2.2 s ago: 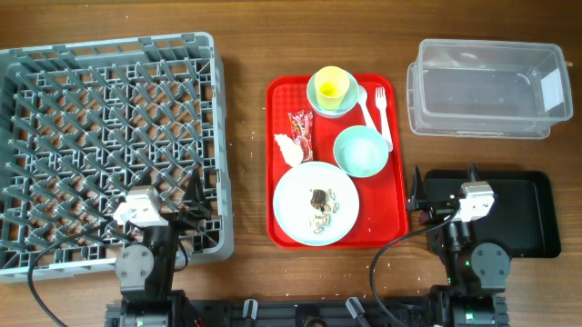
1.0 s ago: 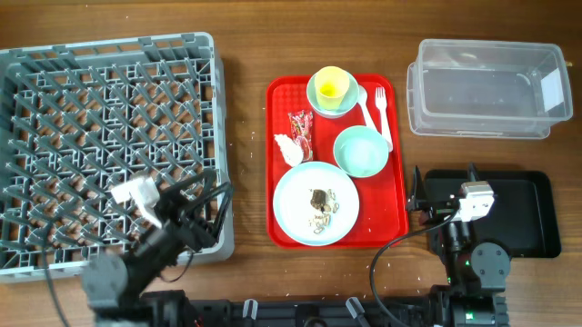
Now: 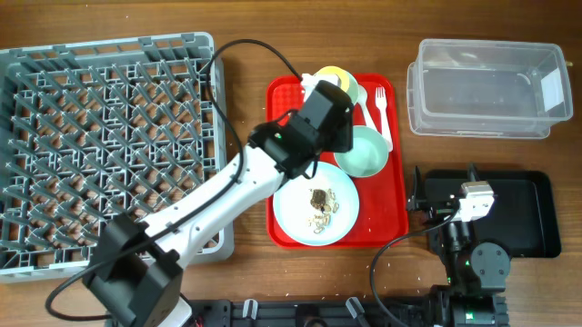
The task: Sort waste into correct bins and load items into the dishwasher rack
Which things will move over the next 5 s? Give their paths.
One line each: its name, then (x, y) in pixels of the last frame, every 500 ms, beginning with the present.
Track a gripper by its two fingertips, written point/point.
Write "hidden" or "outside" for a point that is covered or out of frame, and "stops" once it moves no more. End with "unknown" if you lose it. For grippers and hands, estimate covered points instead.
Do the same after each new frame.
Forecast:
green bowl: (360, 151) (360, 151) (360, 151) (364, 143) (271, 126) (109, 105) (108, 126) (107, 142) (107, 149) stops
robot's left gripper: (323, 121)/(351, 123) (365, 149)/(391, 160) (370, 160)/(388, 175) (383, 160)/(384, 160) (254, 53)/(254, 53) (91, 83)/(91, 83) (83, 105)/(76, 96) (55, 159)/(41, 131) (108, 129)/(108, 129) (108, 137)/(112, 127) (327, 81)/(364, 94)

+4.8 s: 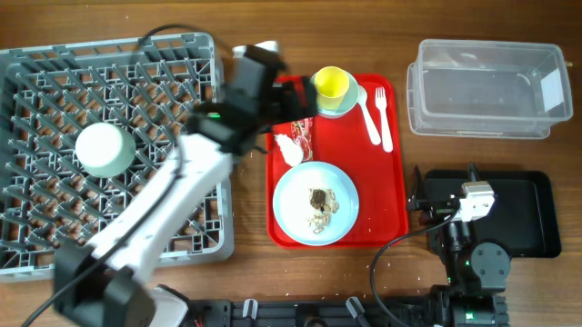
yellow cup: (332, 86) (332, 86) hidden (216, 36) (104, 71) (101, 68) (98, 75) (95, 82) hidden hidden (87, 99)
robot's left gripper: (271, 99)/(316, 91) (338, 84)/(361, 104) (352, 91)/(352, 91) (209, 21)/(209, 21) (76, 67)/(76, 67) (96, 59)/(96, 59) (65, 94)/(62, 88) (119, 55)/(119, 55) (77, 78)/(77, 78) (138, 40)/(160, 25) (348, 96)/(364, 114)

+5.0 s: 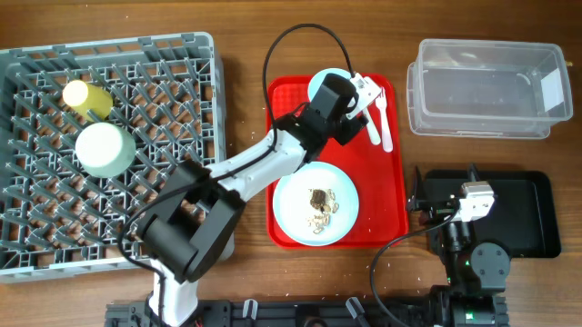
light blue bowl: (334, 93) (329, 101) (162, 118) (103, 144) (74, 171) (56, 191) (54, 197) (53, 203) (51, 204) hidden hidden
robot's left gripper: (348, 96)/(364, 114) (353, 113)/(353, 113) (190, 76)/(190, 76) (43, 159)/(43, 159) (30, 186)/(20, 179) (17, 200)/outside (32, 155)/(32, 155) (38, 220)/(38, 220) (248, 130)/(291, 119) (56, 173)/(96, 125) (56, 174)/(94, 125)
robot's right gripper: (416, 167)/(467, 164) (416, 167)/(467, 164) (416, 167)/(467, 164) (416, 167)/(467, 164) (416, 167)/(467, 164) (416, 167)/(467, 164) (416, 167)/(467, 164) (416, 167)/(467, 164) (416, 167)/(467, 164) (406, 169)/(449, 159) (386, 78)/(419, 71)

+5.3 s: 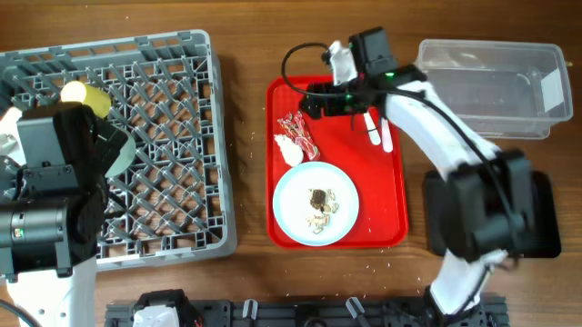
red wrapper: (299, 135) (299, 135) (325, 114) (385, 103) (452, 97) (493, 94) (492, 94) (492, 94) (500, 87) stops
crumpled white napkin: (289, 150) (289, 150) (289, 150) (289, 150) (289, 150) (289, 150) hidden hidden (476, 114) stops
robot's right gripper: (300, 107)/(329, 104) (310, 140)/(323, 140) (327, 140)/(327, 140) (489, 68)/(492, 72) (343, 84)/(378, 82) (281, 156)/(296, 148) (352, 87)/(352, 87) (461, 45)/(497, 71) (353, 110)/(383, 103) (364, 122)/(386, 116) (377, 116)/(391, 113)

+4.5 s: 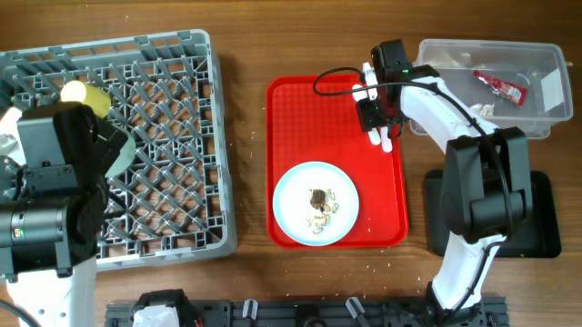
white plastic fork: (384, 119) (384, 119) (384, 113) (318, 100) (190, 102) (152, 135) (157, 146) stops
white plastic spoon: (366, 114) (366, 114) (363, 114) (361, 114) (361, 114) (361, 114) (361, 114) (361, 114) (358, 114) (353, 113) (347, 113)
robot's right gripper: (364, 122)/(386, 116) (377, 116)/(391, 113) (378, 115)/(381, 115) (346, 73)/(348, 73) (144, 112)/(146, 112) (130, 121)/(155, 118) (268, 48)/(308, 53) (361, 92)/(380, 99) (357, 110)/(370, 115) (357, 101)/(358, 101) (332, 87)/(339, 90)

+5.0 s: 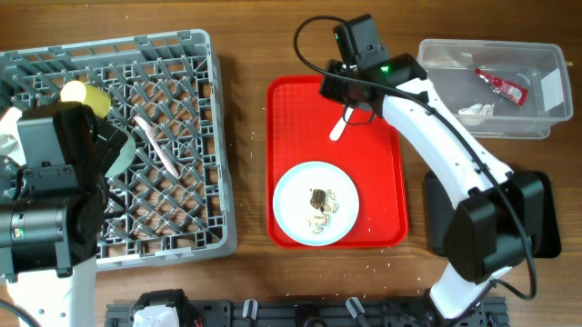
white plastic spoon: (347, 113) (343, 111) (359, 119) (372, 125) (372, 125) (369, 114) (357, 86) (268, 126) (168, 177) (141, 191) (141, 191)
robot's right gripper: (332, 87)/(339, 90) (334, 113)/(347, 119) (348, 116)/(350, 117) (365, 104)/(383, 111) (361, 102)/(385, 107) (371, 106)/(373, 106) (362, 79)/(362, 79) (176, 93)/(176, 93) (122, 148)/(155, 147) (270, 61)/(314, 67) (320, 128)/(364, 132)

